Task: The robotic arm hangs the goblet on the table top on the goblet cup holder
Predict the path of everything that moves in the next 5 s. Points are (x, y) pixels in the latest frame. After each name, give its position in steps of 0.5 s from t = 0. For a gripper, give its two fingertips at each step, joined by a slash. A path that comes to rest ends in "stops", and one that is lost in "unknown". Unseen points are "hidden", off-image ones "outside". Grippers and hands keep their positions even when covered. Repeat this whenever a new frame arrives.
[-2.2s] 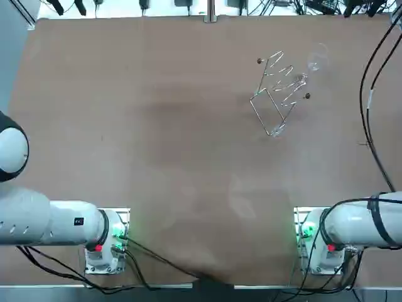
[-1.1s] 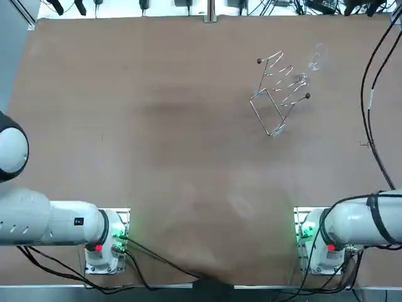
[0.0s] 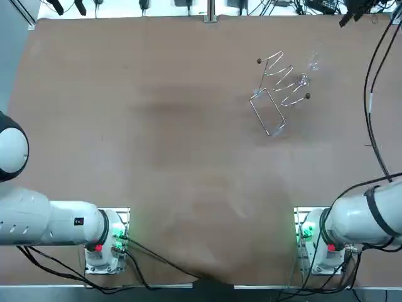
right gripper: (341, 25)/(356, 20) (353, 34)/(355, 40) (350, 45)/(347, 58) (334, 58)/(334, 73) (320, 66)/(320, 82) (312, 64)/(310, 81) (308, 66)/(307, 82) (306, 67)/(305, 81) (305, 68)/(304, 79) (304, 69)/(304, 77) (305, 68)/(305, 74)

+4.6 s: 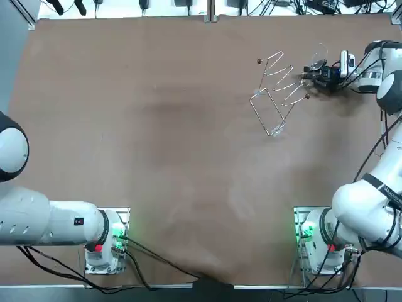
clear glass goblet: (313, 64) (314, 61) (315, 59) (322, 41) (325, 37) (321, 42) (311, 46) (297, 54) (282, 65) (275, 71) (272, 73)
right gripper: (304, 69)/(303, 76) (305, 67)/(305, 73) (307, 65)/(307, 70) (315, 59)/(315, 58) (321, 55)/(322, 51) (320, 51)/(319, 45) (311, 49)/(308, 43) (300, 51)/(296, 46) (290, 56)/(286, 53) (285, 60)/(281, 56) (283, 61)/(279, 58)

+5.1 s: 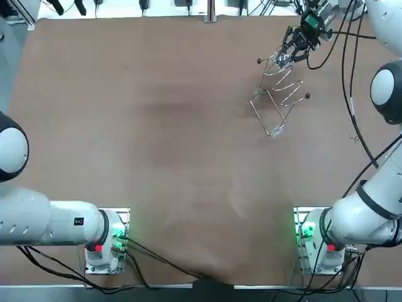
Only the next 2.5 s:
right gripper: (282, 62)/(278, 58) (288, 60)/(278, 49) (296, 52)/(284, 35) (323, 31)/(306, 19) (350, 16)/(337, 8) (361, 14)/(340, 13)

